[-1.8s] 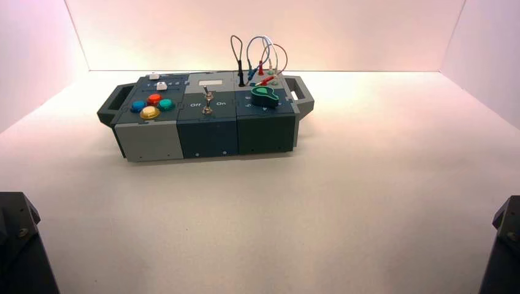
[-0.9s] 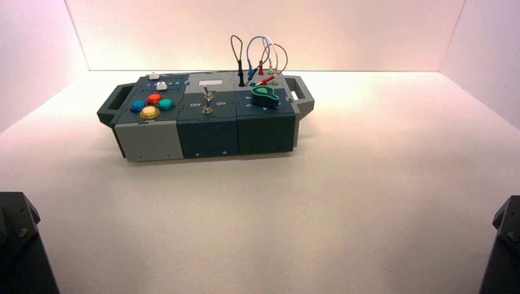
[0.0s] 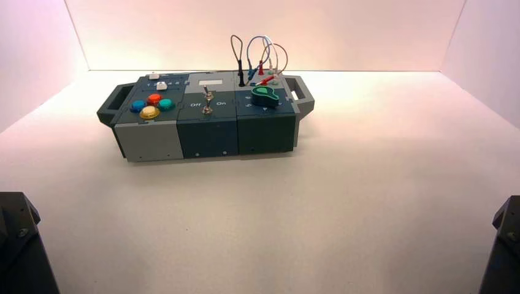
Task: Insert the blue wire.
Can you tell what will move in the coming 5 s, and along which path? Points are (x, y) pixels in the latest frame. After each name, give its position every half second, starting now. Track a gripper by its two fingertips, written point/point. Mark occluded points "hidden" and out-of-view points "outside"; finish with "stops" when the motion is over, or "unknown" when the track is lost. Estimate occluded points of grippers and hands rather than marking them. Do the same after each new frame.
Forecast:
robot's right gripper: outside outside outside outside/(365, 3) (314, 2)/(352, 11) (303, 13)/(340, 23) (285, 25)/(321, 35) (268, 40)/(304, 47) (259, 39)/(295, 47) (254, 48)/(289, 55) (246, 56)/(279, 62)

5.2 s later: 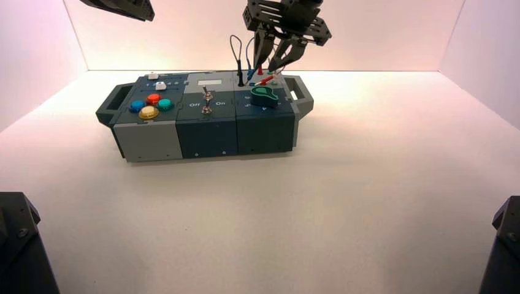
robot's right gripper: (244, 61)/(276, 66) (238, 58)/(270, 65) (238, 62)/(268, 68) (237, 64)/(263, 69) (250, 70)/(250, 70) (249, 69)/(250, 69) (253, 63)/(253, 63) (254, 64)/(255, 64) (253, 67)/(254, 67) stops

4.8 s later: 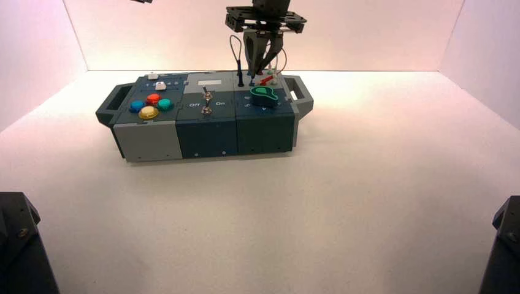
robot's right gripper: (251, 68)/(252, 68) (254, 70)/(255, 70) (255, 71)/(256, 70) (253, 70)/(253, 70) (254, 70)/(255, 70) (255, 71)/(256, 71) (254, 73)/(255, 73) (250, 69)/(250, 69) (247, 75)/(248, 75) (247, 75)/(248, 74) (232, 60)/(256, 57)

